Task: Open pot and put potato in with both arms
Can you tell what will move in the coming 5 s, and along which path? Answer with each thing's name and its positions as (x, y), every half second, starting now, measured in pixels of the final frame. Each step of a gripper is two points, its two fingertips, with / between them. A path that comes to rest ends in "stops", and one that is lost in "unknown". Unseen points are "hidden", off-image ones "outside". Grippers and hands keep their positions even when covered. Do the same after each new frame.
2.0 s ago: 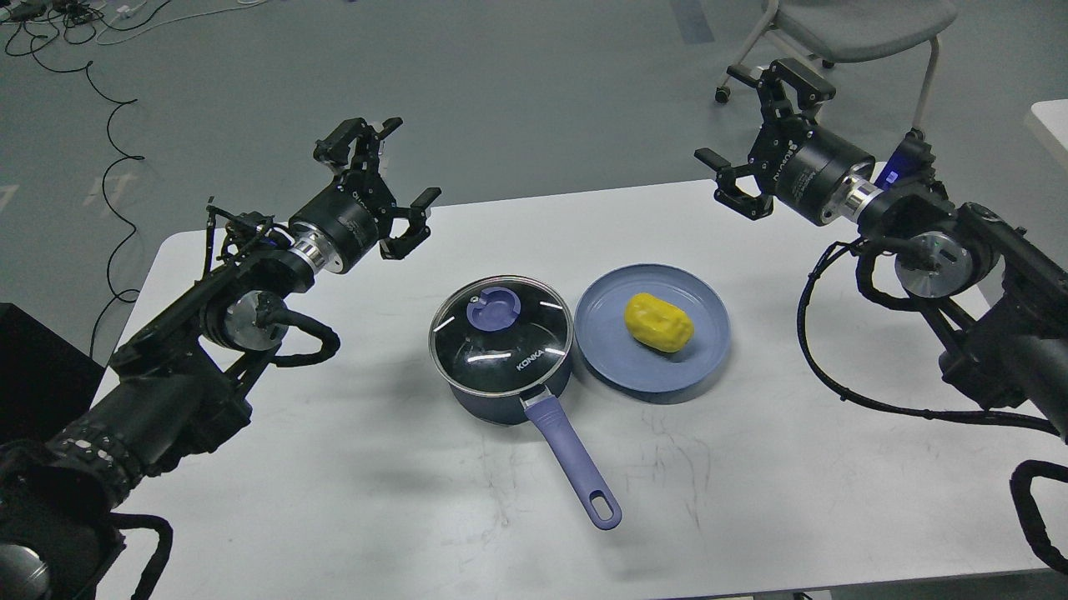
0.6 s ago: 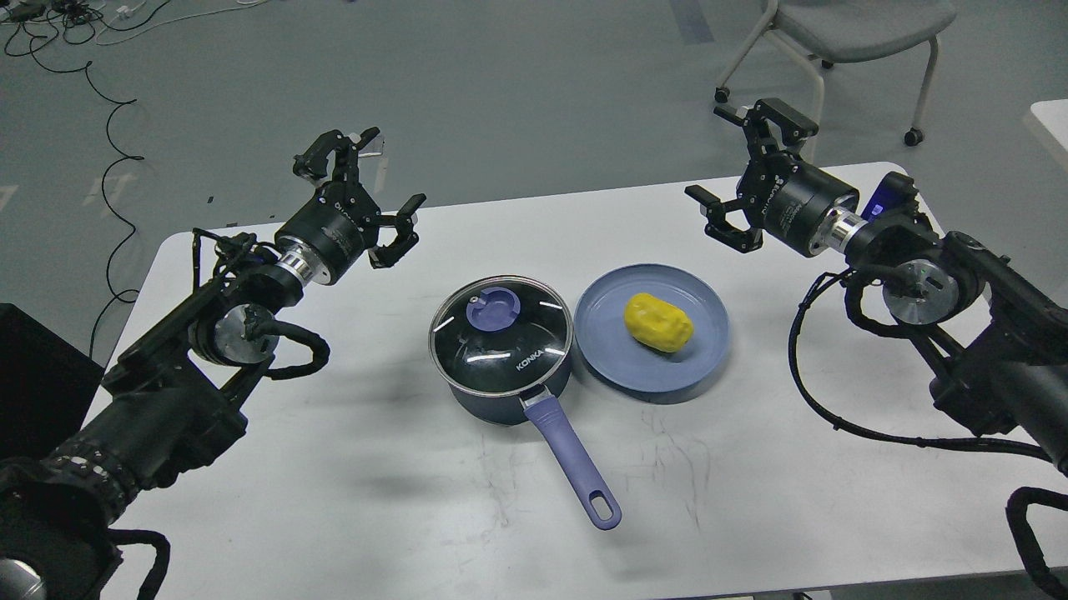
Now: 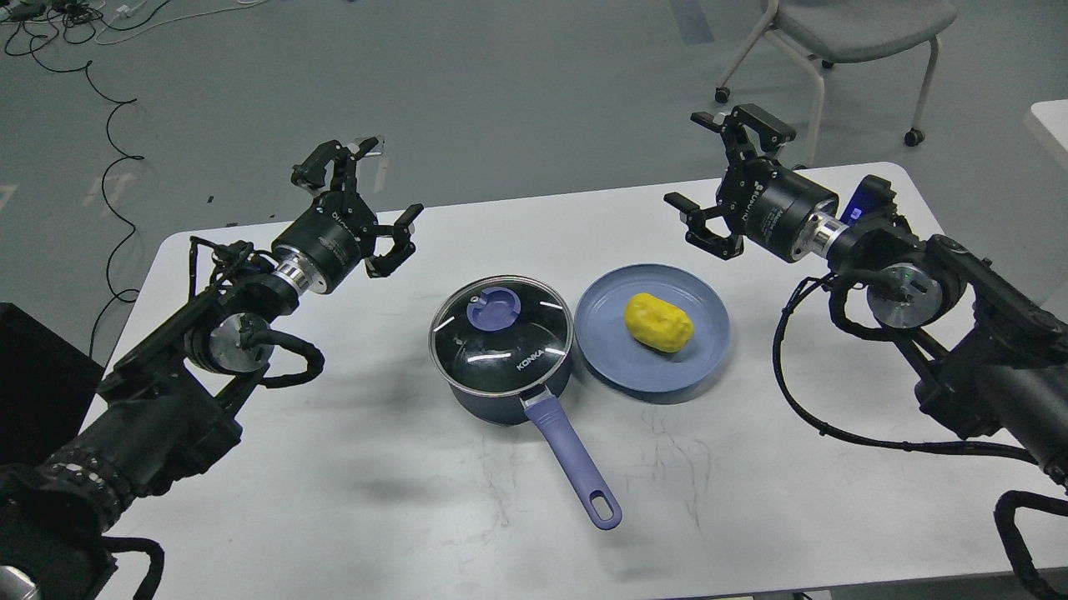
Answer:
robot's left gripper: (368, 138)/(413, 197) (367, 137)/(411, 196) (391, 65)/(399, 118) (504, 213)/(457, 180) (546, 290)/(503, 240) (544, 312)/(503, 263) (538, 318)/(497, 269) (537, 336)/(498, 287) (528, 334)/(489, 286) (527, 330)/(492, 288) (522, 319)/(499, 292)
robot's right gripper: (698, 114)/(670, 189) (699, 114)/(671, 188) (718, 106)/(686, 180) (732, 108)/(698, 181) (733, 110)/(699, 182) (735, 111)/(701, 184) (735, 114)/(701, 186) (737, 118)/(703, 190) (740, 121)/(707, 193) stops

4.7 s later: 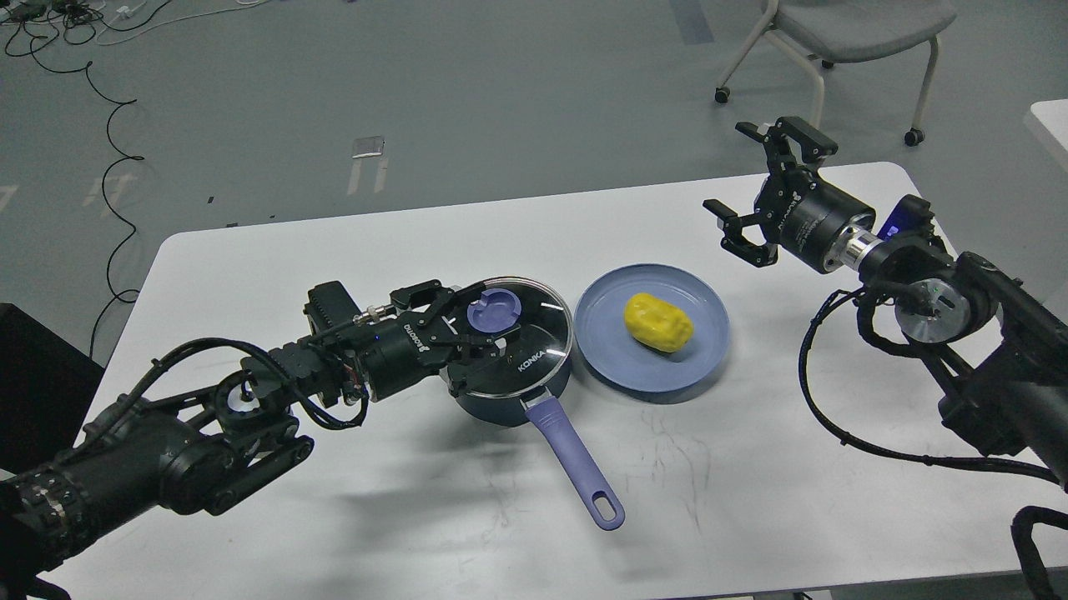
glass lid with blue knob: (502, 337) (506, 316) (450, 301) (345, 331) (311, 380) (325, 386) stops
robot's left gripper: (523, 328)/(493, 292) (529, 312)/(505, 285) (488, 271)/(463, 245) (339, 308)/(310, 288) (333, 369)/(304, 351) (345, 372)/(310, 353) (342, 350)/(290, 330) (286, 136)/(252, 164) (226, 2)/(250, 76) (217, 20)/(242, 92) (207, 34)/(231, 104)
robot's right gripper: (743, 124)/(710, 195) (746, 128)/(713, 198) (745, 125)/(713, 196) (750, 123)/(717, 193) (755, 123)/(723, 193) (761, 123)/(730, 194) (761, 122)/(730, 193) (691, 172)/(711, 225) (673, 280)/(723, 267) (644, 316)/(689, 288) (652, 327)/(673, 312)

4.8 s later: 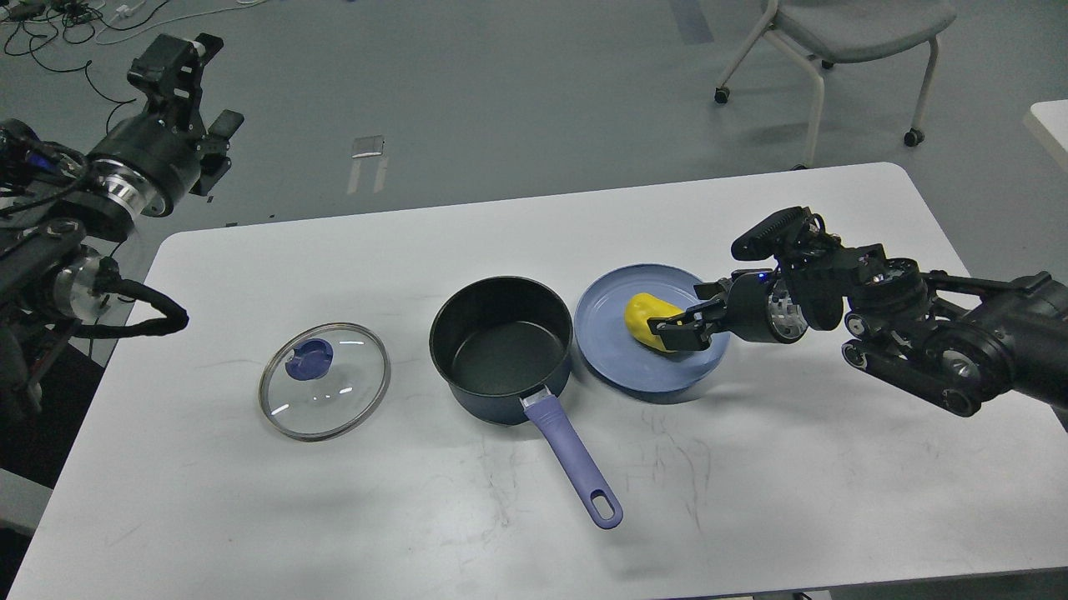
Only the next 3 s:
yellow potato: (659, 323) (605, 300) (552, 276) (505, 323) (504, 346) (503, 369) (507, 378)
robot's left gripper: (205, 30)/(229, 100) (211, 38)/(234, 107) (213, 42)/(235, 110) (204, 42)/(226, 110) (200, 46)/(223, 114) (202, 46)/(225, 114) (221, 49)/(245, 117)
robot's right gripper: (655, 321)/(688, 299) (643, 331)/(661, 317) (579, 225)/(597, 210) (507, 337)/(522, 317) (474, 347)/(514, 303) (508, 207)/(559, 190) outside/(647, 60)

